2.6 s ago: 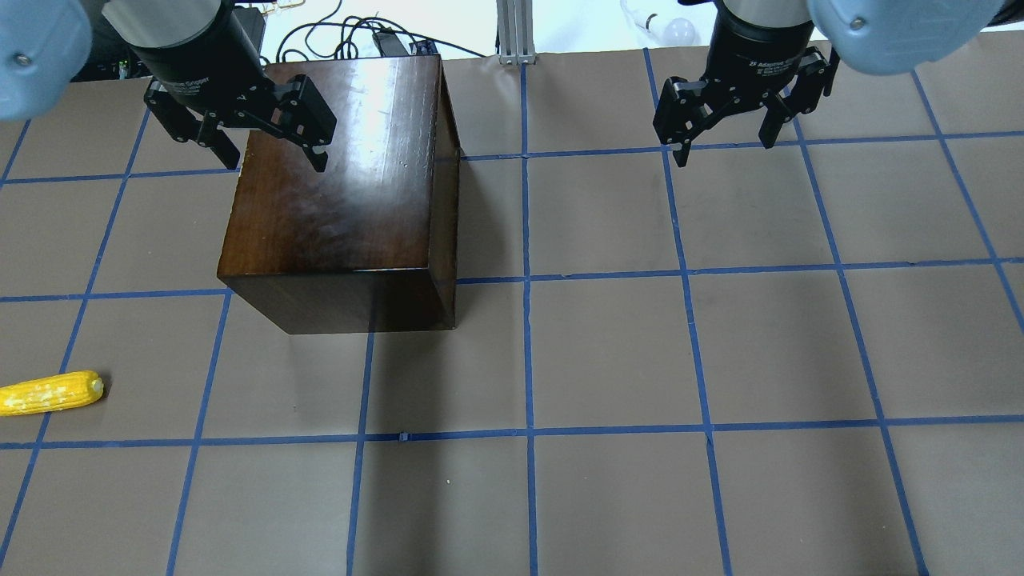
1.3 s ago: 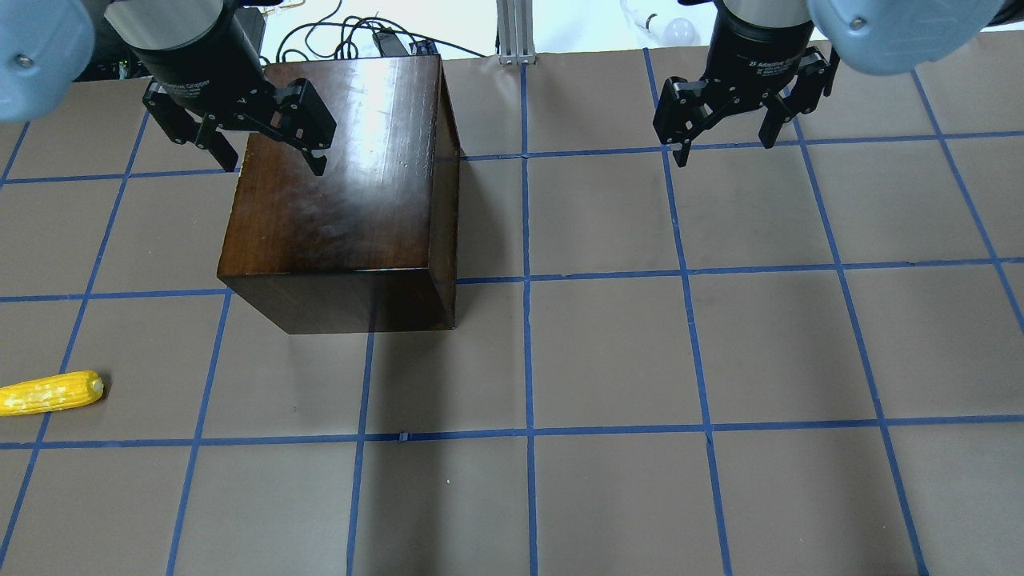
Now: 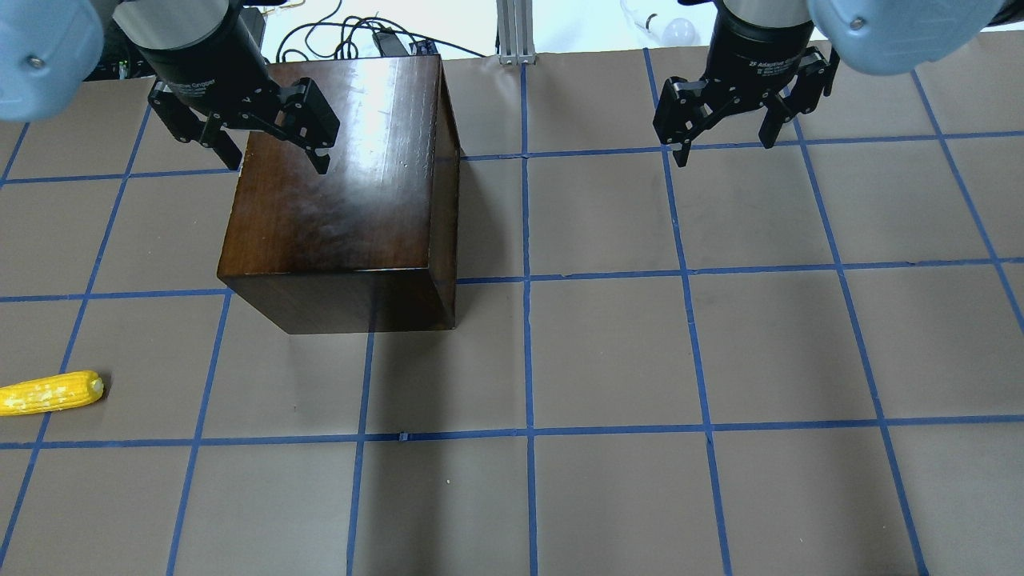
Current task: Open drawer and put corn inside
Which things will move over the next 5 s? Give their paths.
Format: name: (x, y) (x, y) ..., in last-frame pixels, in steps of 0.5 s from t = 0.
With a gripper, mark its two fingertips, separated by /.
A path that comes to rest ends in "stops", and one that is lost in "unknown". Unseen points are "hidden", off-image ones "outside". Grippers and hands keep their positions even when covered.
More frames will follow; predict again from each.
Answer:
robot's left gripper: (243, 164)/(324, 167) (243, 165)/(324, 168) (242, 166)/(323, 168) (242, 166)/(323, 168) (246, 166)/(326, 169) (248, 164)/(328, 165) (250, 164)/(328, 166) (245, 166)/(323, 168) (252, 187)/(329, 189) (243, 174)/(317, 175) (163, 148)/(229, 148)

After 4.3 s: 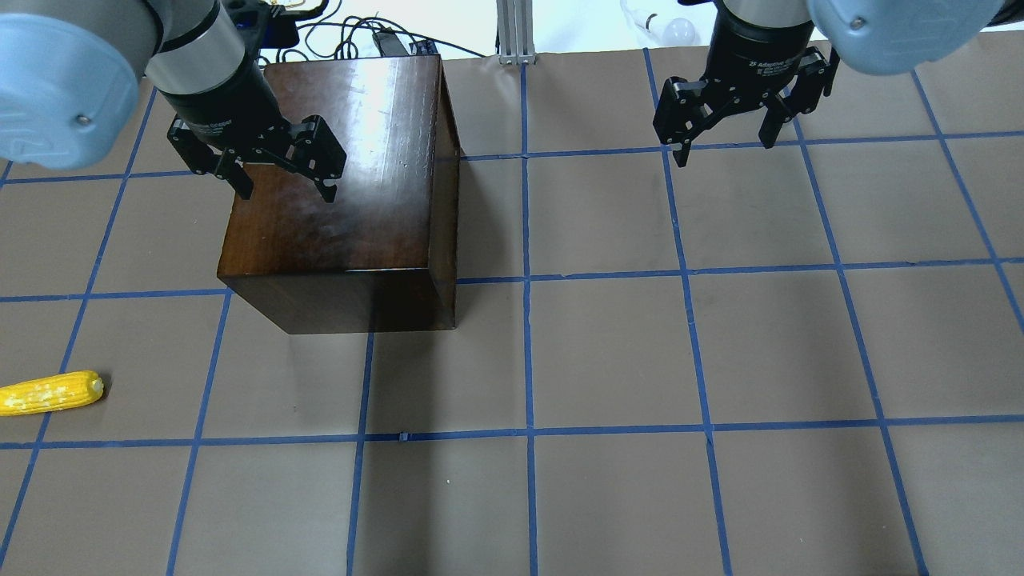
robot's left gripper: (256, 189)/(331, 191) (193, 149)/(264, 149) (154, 156)/(212, 151) (172, 174)/(219, 164) (193, 192)/(235, 177) (202, 201)/(243, 185) (207, 205)/(248, 189) (214, 211)/(254, 196) (217, 214)/(256, 200) (214, 213)/(254, 199) (208, 209)/(249, 196)

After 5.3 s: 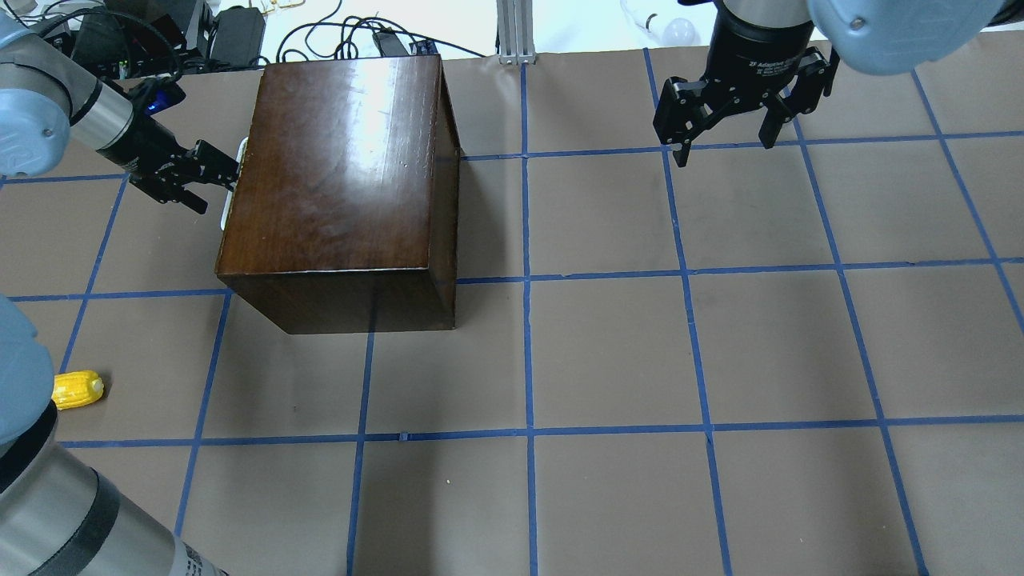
wooden drawer: (309, 189) (294, 189) (277, 190) (267, 190) (250, 192) (240, 192) stops
robot's left gripper: (205, 207)/(246, 195) (191, 210)/(233, 198) (172, 210)/(214, 198) (160, 211)/(202, 197) (145, 214)/(187, 200) (133, 214)/(175, 200) (128, 212)/(170, 197) (90, 195)/(139, 183) (40, 214)/(96, 216) (2, 286)/(43, 304) outside

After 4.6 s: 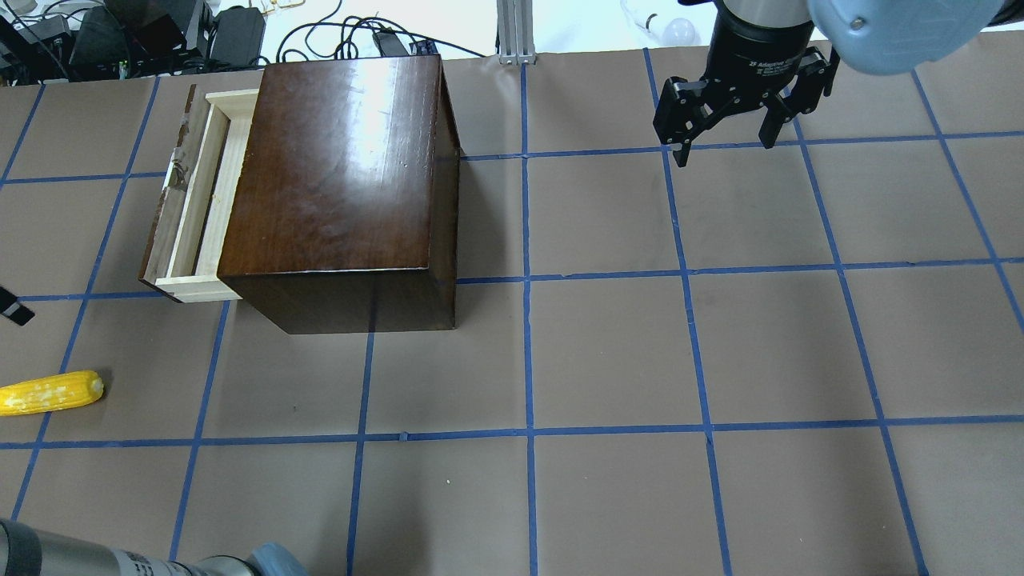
yellow corn cob: (45, 394) (45, 394) (45, 394) (45, 394) (45, 394) (45, 394) (45, 393) (45, 390) (33, 380) (13, 349) (4, 287)
robot's left gripper: outside/(32, 316) outside outside (21, 351)/(13, 407) (43, 353)/(31, 409) (50, 365)/(39, 420) (59, 370)/(50, 422) (66, 382)/(61, 407) (54, 378)/(52, 394) (24, 344)/(24, 361) (3, 261)/(5, 275)

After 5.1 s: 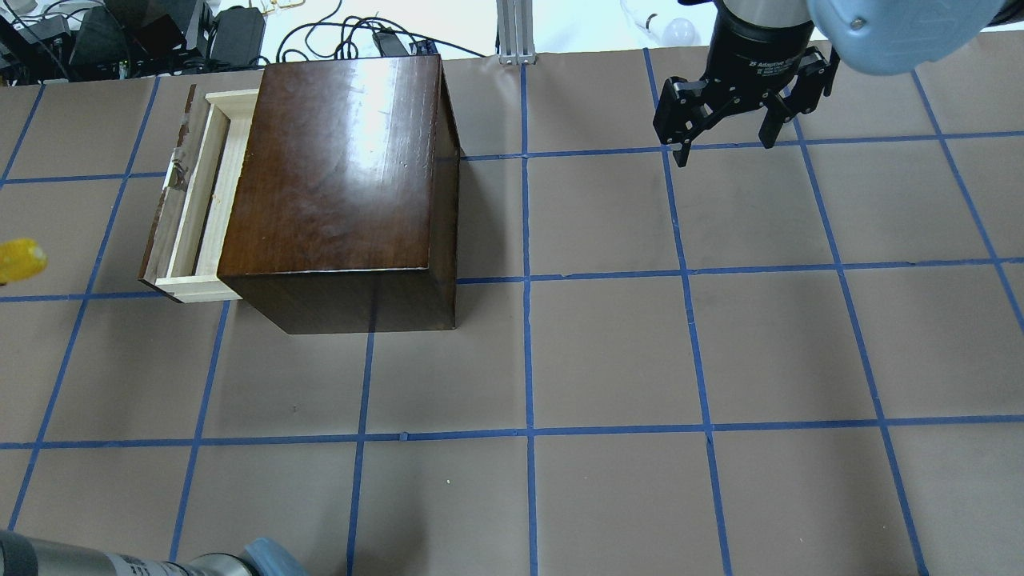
yellow corn cob: (2, 266) (73, 203) (131, 160) (170, 158) (194, 162) (199, 166) (211, 173) (225, 181) stops
robot's left gripper: (12, 239)/(15, 253) (99, 180)/(111, 187) (150, 153)/(166, 153) (190, 150)/(205, 148) (200, 158)/(215, 156) (207, 165)/(223, 163) (195, 160)/(231, 155) (172, 149)/(225, 142) (161, 136)/(221, 131) (194, 141)/(264, 141) (251, 167)/(330, 171)

